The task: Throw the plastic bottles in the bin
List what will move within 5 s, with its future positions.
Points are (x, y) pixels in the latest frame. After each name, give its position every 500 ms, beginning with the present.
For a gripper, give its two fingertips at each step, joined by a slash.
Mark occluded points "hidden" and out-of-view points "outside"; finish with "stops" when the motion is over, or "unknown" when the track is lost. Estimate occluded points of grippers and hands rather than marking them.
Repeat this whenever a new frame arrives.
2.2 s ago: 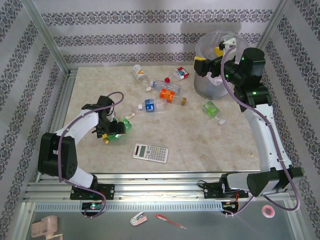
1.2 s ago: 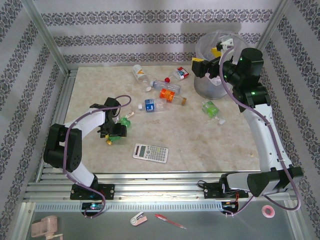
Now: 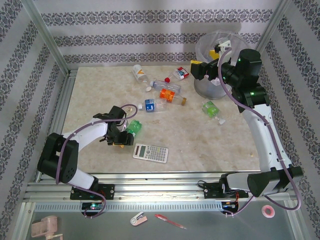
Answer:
green plastic bottle: (131, 131) (131, 130) (133, 126) (138, 111) (146, 99) (154, 95) (157, 95) (158, 94) (161, 91) (181, 76) (207, 56)
robot's left gripper: (119, 144)/(131, 144) (123, 146)/(130, 146) (126, 144)/(130, 144) (131, 132)/(135, 133) (140, 114)/(144, 116) (146, 112)/(151, 115) (150, 112)/(154, 115) (151, 112)/(155, 115) (145, 106)/(160, 116) (142, 102)/(157, 111) (140, 99)/(157, 108)
robot's right gripper: (192, 62)/(209, 54) (192, 63)/(209, 54) (192, 64)/(210, 55) (187, 65)/(200, 61) (169, 76)/(177, 75) (159, 84)/(166, 83) (155, 88)/(161, 87) (156, 87)/(160, 87) (157, 87)/(162, 85) (172, 75)/(180, 72) (204, 52)/(216, 49)

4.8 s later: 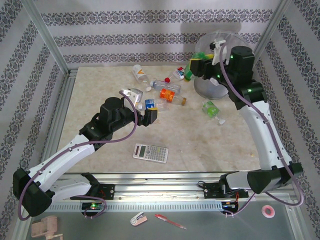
green plastic bottle: (195, 65) (225, 43) (241, 25) (249, 18) (247, 20) (236, 32) (225, 52) (220, 60) hidden hidden hidden
robot's left gripper: (141, 100)/(157, 109) (140, 98)/(156, 107) (140, 99)/(156, 107) (139, 98)/(156, 106) (139, 97)/(155, 106) (137, 98)/(154, 105) (137, 98)/(154, 104) (127, 101)/(145, 103) (106, 114)/(125, 112) (104, 121)/(119, 120) (106, 120)/(119, 121)
robot's right gripper: (191, 61)/(201, 58) (218, 39)/(231, 37) (234, 22)/(250, 19) (243, 15)/(261, 11) (246, 11)/(264, 8) (222, 41)/(238, 42) (222, 35)/(243, 35) (214, 46)/(234, 43) (213, 49)/(233, 46) stops

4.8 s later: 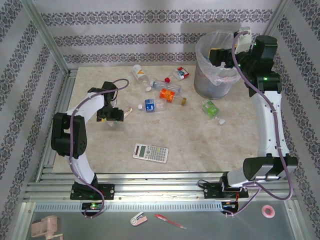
clear bottle with cream label: (122, 113) (121, 113) (120, 113) (118, 105) (130, 93) (151, 85) (163, 85) (168, 87) (170, 87) (181, 79) (196, 71)
robot's left gripper: (105, 121)/(119, 121) (108, 122)/(119, 122) (112, 126)/(119, 126) (111, 123)/(117, 123) (118, 109)/(124, 110) (142, 101)/(147, 104) (155, 100)/(160, 105) (158, 101)/(163, 105) (158, 99)/(163, 104) (157, 99)/(163, 105) (152, 94)/(167, 107)
robot's right gripper: (213, 50)/(232, 47) (213, 50)/(233, 47) (213, 51)/(233, 47) (213, 51)/(233, 48) (209, 52)/(227, 49) (190, 59)/(203, 55) (178, 66)/(188, 63) (173, 73)/(180, 71) (171, 79)/(176, 78) (171, 79)/(175, 79) (182, 73)/(189, 72)

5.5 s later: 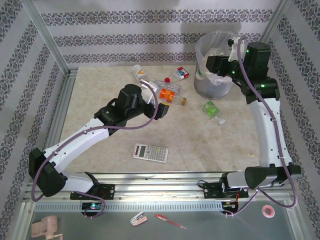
clear bottle with cream label: (210, 62) (231, 43) (246, 29) (246, 24) (237, 25) (217, 56) (217, 57) (217, 57) hidden hidden hidden
robot's left gripper: (150, 93)/(167, 105) (146, 90)/(164, 100) (143, 90)/(161, 99) (138, 90)/(157, 98) (133, 89)/(152, 96) (133, 92)/(152, 98) (129, 91)/(148, 93) (131, 96)/(148, 98) (133, 95)/(147, 100) (133, 98)/(145, 105) (134, 101)/(143, 110)
robot's right gripper: (208, 59)/(217, 59) (225, 42)/(238, 40) (239, 27)/(254, 24) (246, 21)/(263, 18) (231, 21)/(247, 21) (221, 39)/(241, 40) (219, 41)/(240, 41) (218, 45)/(239, 44) (216, 50)/(236, 48) (216, 52)/(237, 50) (215, 56)/(235, 53)

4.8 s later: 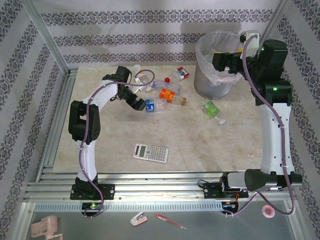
clear bottle with blue label: (154, 105) (154, 105) (154, 107) (155, 108) (157, 109) (160, 104) (169, 90) (182, 90) (186, 91) stops
robot's left gripper: (134, 99)/(143, 107) (135, 101)/(142, 110) (140, 106)/(146, 114) (144, 111)/(148, 117) (145, 117)/(147, 120) (146, 114)/(148, 118) (158, 100)/(160, 105) (170, 102)/(173, 106) (175, 101)/(177, 106) (175, 100)/(177, 105) (177, 99)/(179, 104)
robot's right gripper: (216, 54)/(237, 52) (213, 59)/(234, 56) (212, 61)/(233, 58) (213, 64)/(233, 61) (212, 65)/(233, 61) (212, 68)/(232, 65) (203, 70)/(219, 68) (191, 75)/(202, 76) (190, 79)/(200, 80) (190, 79)/(200, 81) (190, 81)/(199, 84)

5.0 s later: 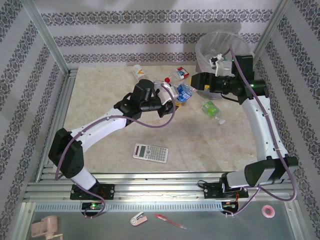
clear bottle with blue label: (187, 90) (190, 91) (195, 87) (210, 78) (229, 61) (242, 41) (251, 23) (251, 19) (223, 59) stops
robot's left gripper: (177, 99)/(179, 104) (179, 101)/(182, 106) (177, 92)/(186, 108) (175, 83)/(186, 100) (172, 79)/(184, 96) (169, 78)/(182, 95) (166, 79)/(180, 96) (162, 79)/(176, 95) (160, 80)/(175, 96) stops
robot's right gripper: (190, 82)/(199, 84) (190, 83)/(196, 84) (192, 82)/(199, 83) (211, 71)/(221, 71) (229, 55)/(242, 55) (245, 34)/(261, 33) (258, 15)/(275, 14) (251, 9)/(267, 8) (224, 37)/(242, 38) (224, 33)/(245, 33) (218, 46)/(238, 45)

